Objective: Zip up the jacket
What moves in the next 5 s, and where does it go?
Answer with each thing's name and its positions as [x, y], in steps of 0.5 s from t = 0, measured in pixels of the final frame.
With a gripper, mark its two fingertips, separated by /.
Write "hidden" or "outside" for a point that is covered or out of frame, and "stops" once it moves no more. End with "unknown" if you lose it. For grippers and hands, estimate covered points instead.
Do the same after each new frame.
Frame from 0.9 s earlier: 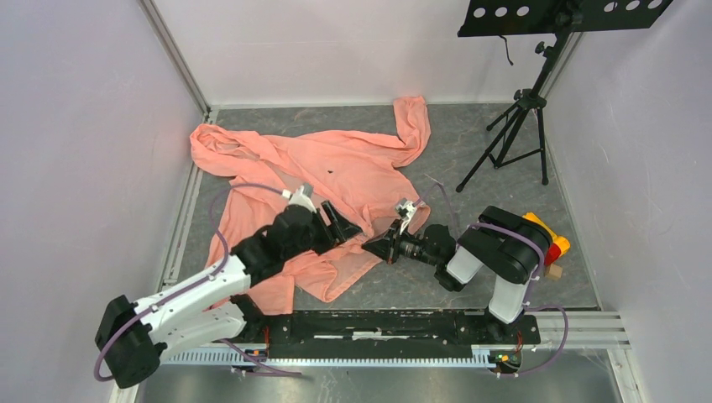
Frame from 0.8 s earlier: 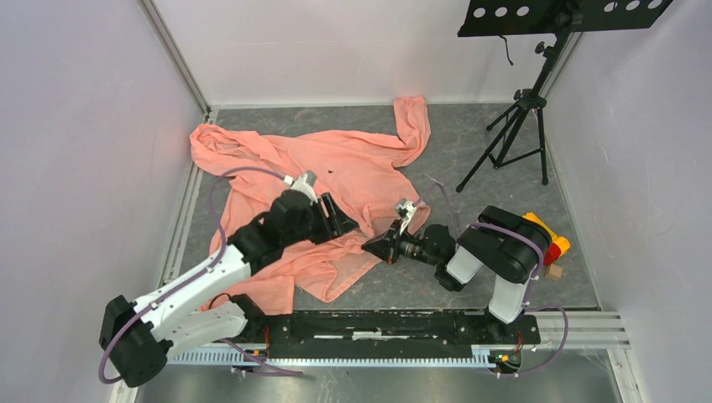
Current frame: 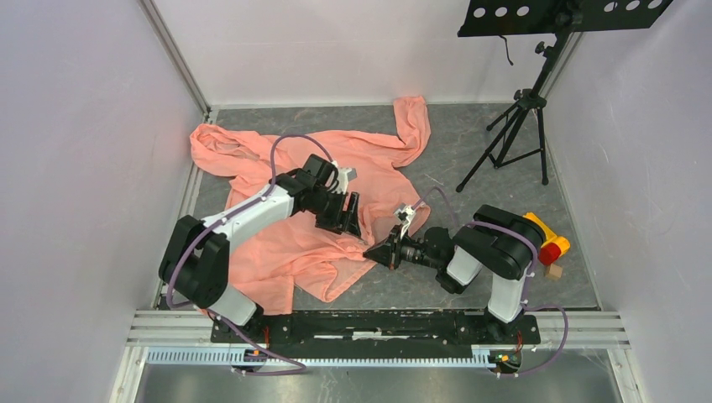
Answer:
robot's left gripper: [342, 233]/[359, 236] [341, 239]/[358, 242] [346, 243]/[350, 244] [345, 243]/[350, 244] [338, 238]/[338, 238] [340, 232]/[340, 232] [344, 236]/[344, 236] [345, 236]/[345, 236] [337, 235]/[337, 235] [300, 206]/[300, 206] [251, 171]/[251, 171]

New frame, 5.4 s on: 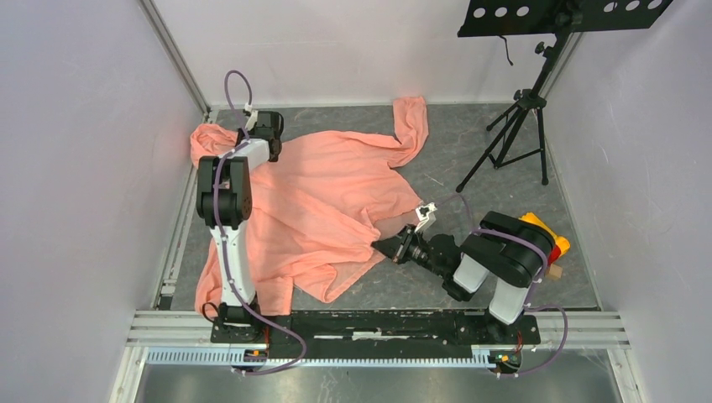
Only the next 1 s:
robot's left gripper: [229, 159]/[229, 159] [223, 151]/[223, 151] [210, 145]/[240, 137]
robot's right gripper: [373, 242]/[373, 242] [373, 237]/[373, 237] [376, 228]/[397, 221]

